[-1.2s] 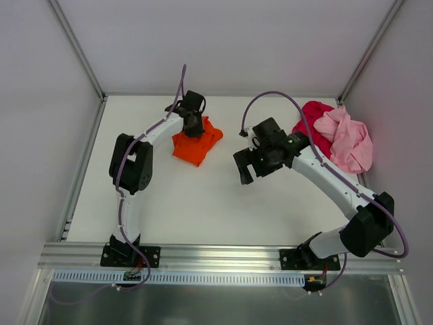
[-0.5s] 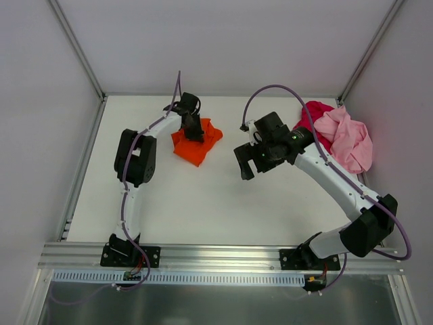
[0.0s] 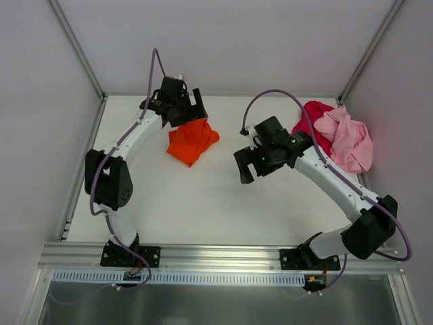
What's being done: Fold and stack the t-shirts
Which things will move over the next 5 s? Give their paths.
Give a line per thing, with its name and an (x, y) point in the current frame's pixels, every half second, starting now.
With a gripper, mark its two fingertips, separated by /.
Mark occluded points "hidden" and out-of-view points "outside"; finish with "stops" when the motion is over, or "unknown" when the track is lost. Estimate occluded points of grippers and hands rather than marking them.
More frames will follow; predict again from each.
orange t-shirt: (193, 141) (193, 141) (193, 141) (193, 140) (195, 138) (195, 136) (199, 123) (186, 112) (168, 114) (147, 116) (128, 119)
robot's left gripper: (187, 123)/(207, 116) (170, 159)/(190, 149) (171, 168)/(189, 158) (179, 163)/(196, 153) (180, 156)/(194, 145) (185, 153)/(191, 148) (189, 139)/(190, 138) (173, 116)/(174, 115) (152, 122)/(153, 121) (131, 127)/(132, 126) (113, 130)/(114, 129)
robot's right gripper: (242, 181)/(262, 171) (239, 180)/(259, 171) (241, 182)/(260, 172) (244, 185)/(264, 175) (247, 189)/(267, 178) (247, 184)/(267, 173) (244, 177)/(265, 166) (247, 178)/(267, 166) stops

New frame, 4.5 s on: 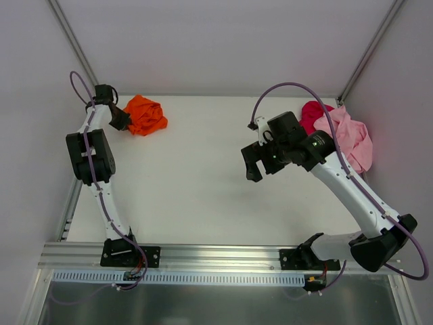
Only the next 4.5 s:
orange t-shirt: (145, 116) (127, 119) (125, 122) (122, 124) stops
robot's left gripper: (129, 127)/(130, 126) (112, 131)/(113, 130) (112, 140)/(122, 121) (131, 123)/(143, 106) (147, 121)/(160, 106) (188, 151)/(207, 151) (180, 167)/(200, 166) (183, 183)/(203, 181) (187, 191)/(208, 190) (185, 190)/(206, 189)
robot's right gripper: (248, 177)/(268, 165) (248, 177)/(268, 165) (246, 177)/(266, 166) (240, 177)/(259, 166) (244, 172)/(264, 162) (244, 148)/(267, 142) (256, 141)/(280, 137) (269, 150)/(294, 149) stops

